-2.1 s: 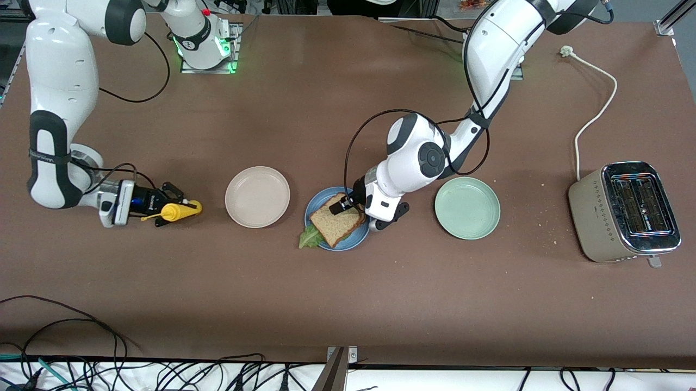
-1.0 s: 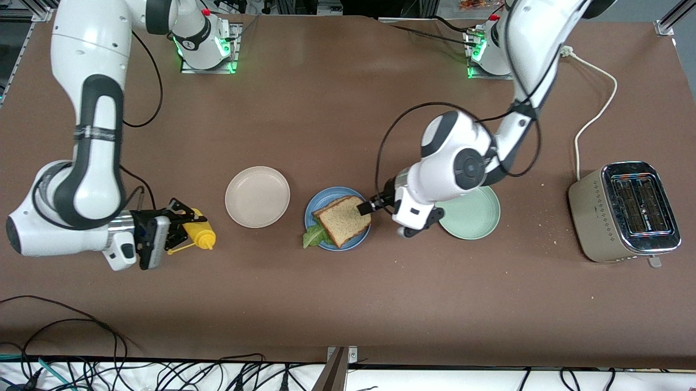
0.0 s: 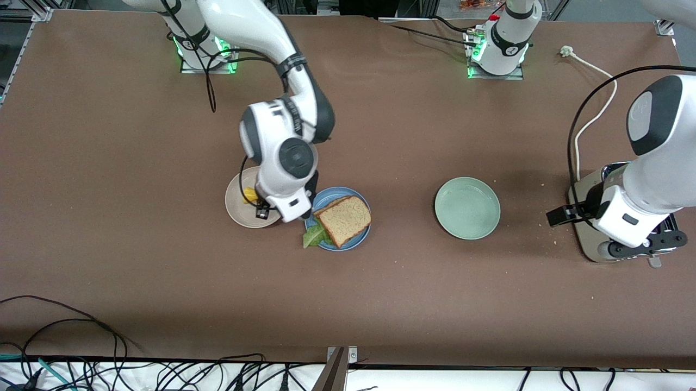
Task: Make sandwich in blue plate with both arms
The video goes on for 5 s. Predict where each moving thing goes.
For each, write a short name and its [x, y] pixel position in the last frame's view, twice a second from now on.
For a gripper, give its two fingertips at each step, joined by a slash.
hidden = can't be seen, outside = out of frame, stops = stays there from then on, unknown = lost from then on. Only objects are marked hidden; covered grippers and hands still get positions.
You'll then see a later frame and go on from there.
yellow mustard bottle: [254, 195] [259, 204] [263, 212] [261, 218] [231, 219] [189, 207] [190, 201] stops
robot's left gripper: [550, 221]/[589, 213] [580, 220]/[621, 216] [595, 221]/[636, 217] [597, 224]/[638, 220] [600, 225]/[641, 221] [604, 225]/[645, 220] [603, 225]/[644, 221] [599, 224]/[640, 221] [600, 224]/[641, 220] [592, 207]/[633, 203] [596, 204]/[634, 200]
robot's right gripper: [259, 203]/[261, 197] [255, 203]/[256, 197] [251, 204]/[252, 199] [229, 218]/[231, 212] [224, 217]/[224, 212] [201, 205]/[200, 200] [207, 201]/[206, 197] [206, 205]/[205, 201] [209, 204]/[208, 200] [209, 209]/[207, 196] [197, 218]/[194, 191]

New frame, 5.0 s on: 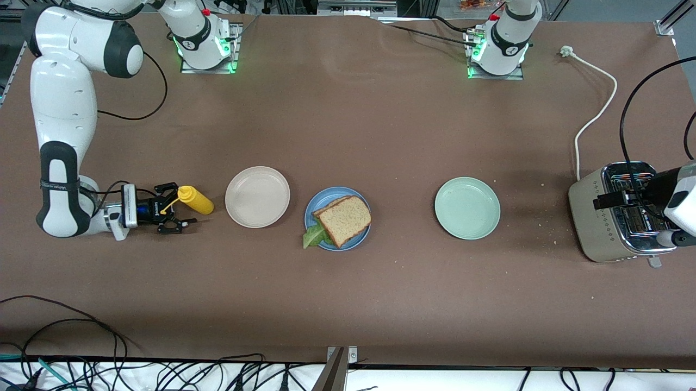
robot's right gripper: [197, 218]/[194, 191] [171, 216]/[168, 187] [149, 217]/[146, 190] [121, 217]/[125, 194] [107, 213]/[125, 194] [78, 188]/[109, 174] [49, 152]/[87, 145] [19, 130]/[61, 123] [18, 124]/[60, 121] [20, 125]/[62, 124] [35, 129]/[77, 126]

